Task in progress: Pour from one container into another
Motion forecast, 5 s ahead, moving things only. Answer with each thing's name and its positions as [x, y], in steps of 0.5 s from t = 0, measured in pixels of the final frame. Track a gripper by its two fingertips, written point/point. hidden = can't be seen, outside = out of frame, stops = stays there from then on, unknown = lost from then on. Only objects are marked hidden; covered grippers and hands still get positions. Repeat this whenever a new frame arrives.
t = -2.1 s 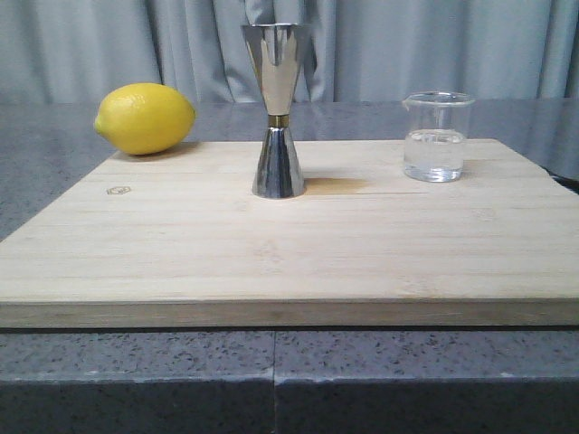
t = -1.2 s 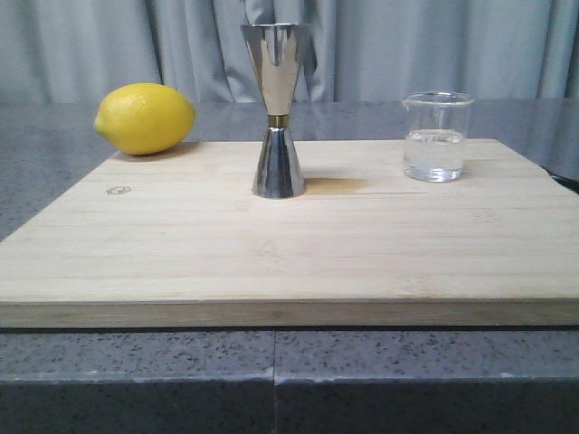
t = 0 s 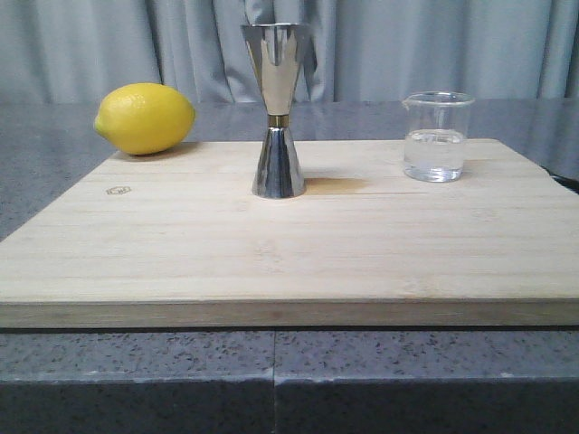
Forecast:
robot's left gripper: outside outside outside outside outside outside outside outside [116, 10]/outside [216, 56]/[213, 50] [230, 101]/[234, 101]

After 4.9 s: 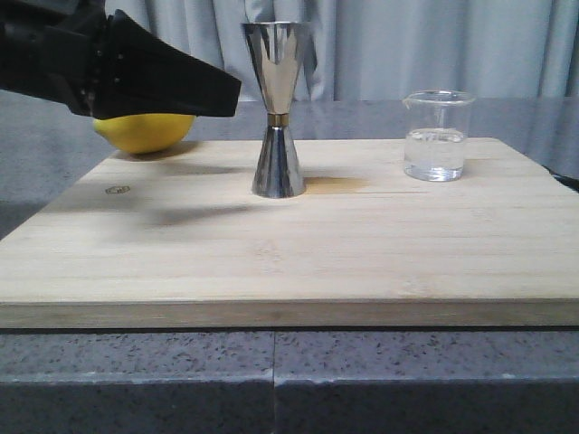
steel double-cone jigger: [277, 110] [277, 110] [277, 110] [277, 110] [277, 110] [277, 110] [278, 108] [279, 103] [279, 96] [276, 60] [276, 49]
robot's left gripper: [229, 97]/[232, 97] [266, 121]/[272, 126] [278, 90]/[287, 96] [294, 119]/[305, 125] [294, 115]/[306, 118] [296, 115]/[304, 117] [298, 115]/[302, 116] [299, 113]/[303, 114] [301, 111]/[304, 111] [299, 66]/[302, 67] [298, 48]/[302, 48]

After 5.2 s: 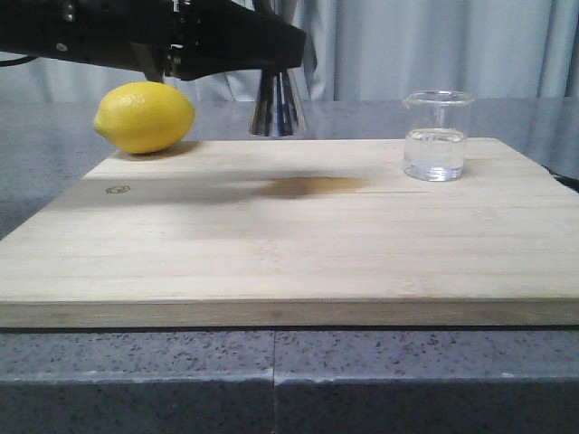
robot's right gripper: outside [559, 51]/outside [534, 94]/outside [423, 146]/[497, 131] [396, 134]/[467, 122] [393, 130]/[464, 121] [396, 123]/[463, 115] [404, 121]/[453, 115] [401, 122]/[450, 115] [404, 121]/[446, 116] [405, 120]/[446, 114]

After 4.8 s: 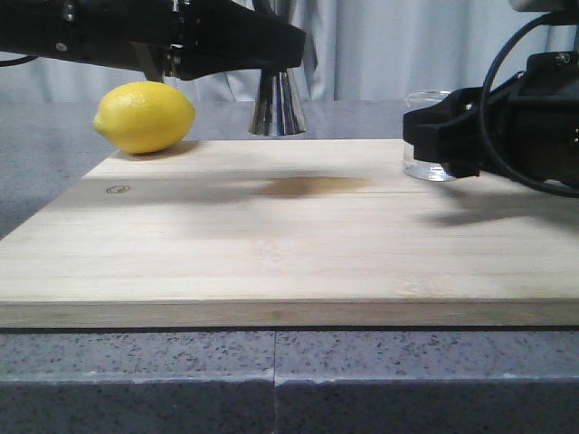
small clear glass beaker: [437, 137] [436, 122] [434, 101] [422, 49] [404, 2] hidden hidden hidden hidden hidden hidden
robot's right gripper: [404, 121]/[446, 116] [405, 111]/[446, 106] [410, 89]/[451, 85] [399, 0]/outside outside outside outside outside outside outside outside

